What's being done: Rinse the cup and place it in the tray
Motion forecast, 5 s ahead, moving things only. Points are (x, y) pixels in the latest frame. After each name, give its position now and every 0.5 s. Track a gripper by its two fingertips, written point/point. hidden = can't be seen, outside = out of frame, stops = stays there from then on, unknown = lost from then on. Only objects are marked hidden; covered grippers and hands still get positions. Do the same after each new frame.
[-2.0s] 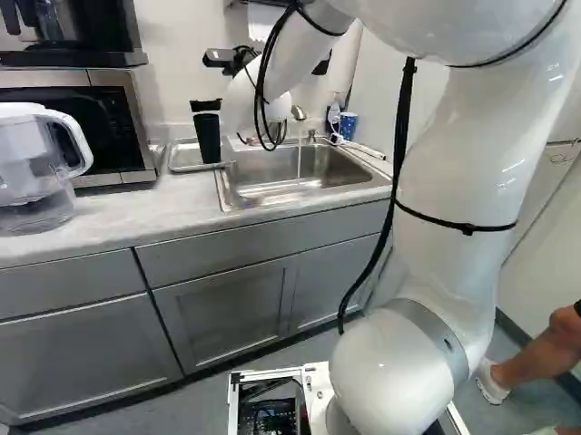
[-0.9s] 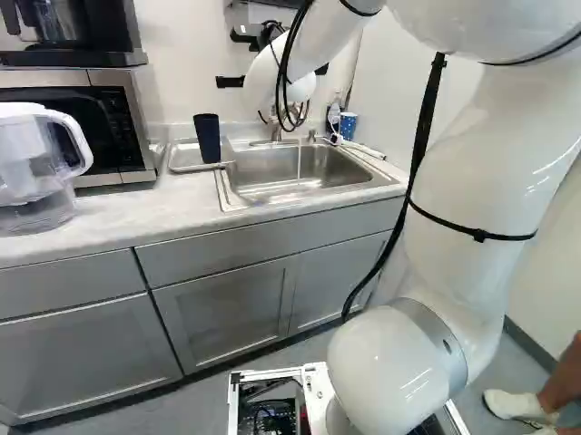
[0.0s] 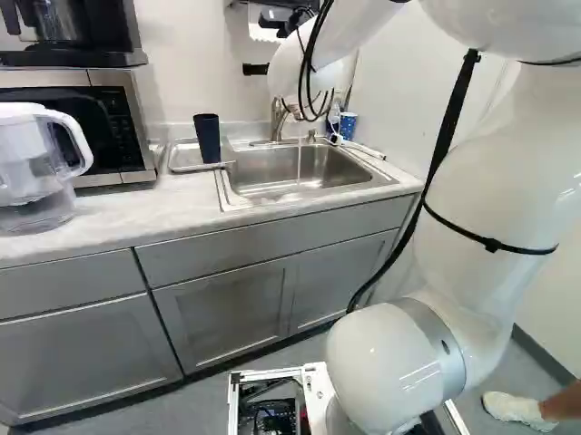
black robot gripper: (244, 69)/(292, 73) (256, 73)/(303, 77) (263, 72)/(309, 77) (271, 72)/(315, 77) (274, 74)/(317, 79) (276, 77)/(318, 82) (276, 79)/(318, 84) (276, 82)/(318, 86) (276, 85)/(319, 89) (277, 88)/(321, 92) (278, 92)/(323, 96)

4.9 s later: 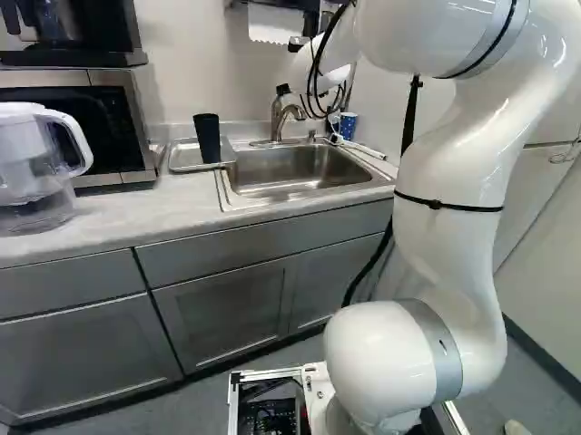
metal faucet handle: (279, 98) (279, 98) (279, 98) (279, 98) (279, 98) (279, 98) (279, 98) (279, 98) (279, 97) (278, 95) (292, 94)
black robot gripper: (278, 91)/(322, 95) (281, 97)/(325, 101) (285, 108)/(330, 114) (291, 124)/(336, 130) (296, 138)/(340, 140) (299, 148)/(344, 148) (301, 155)/(346, 153) stops

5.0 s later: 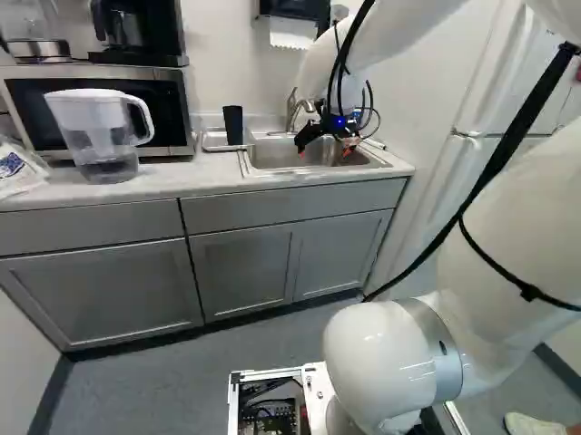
metal faucet handle: (292, 94) hidden hidden hidden hidden hidden hidden hidden hidden (307, 92) (307, 92)
black robot gripper: (301, 157)/(346, 155) (301, 157)/(346, 155) (302, 157)/(346, 155) (302, 157)/(346, 155) (302, 157)/(346, 155) (302, 157)/(345, 155) (300, 159)/(343, 157) (296, 163)/(342, 165) (292, 169)/(340, 181) (289, 178)/(338, 202) (288, 187)/(338, 223)

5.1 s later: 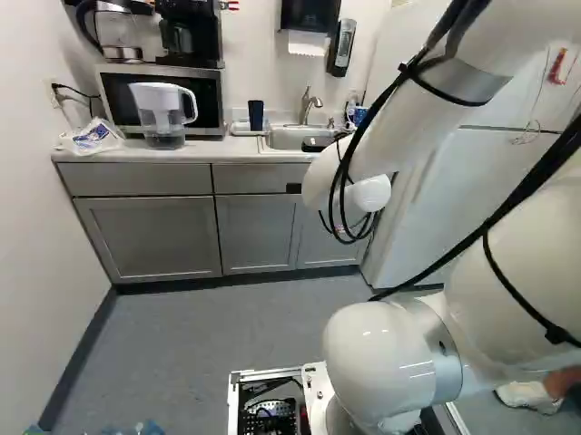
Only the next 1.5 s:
black robot gripper: (288, 189)/(338, 228) (290, 195)/(338, 244) (293, 200)/(339, 254) (294, 201)/(340, 258)

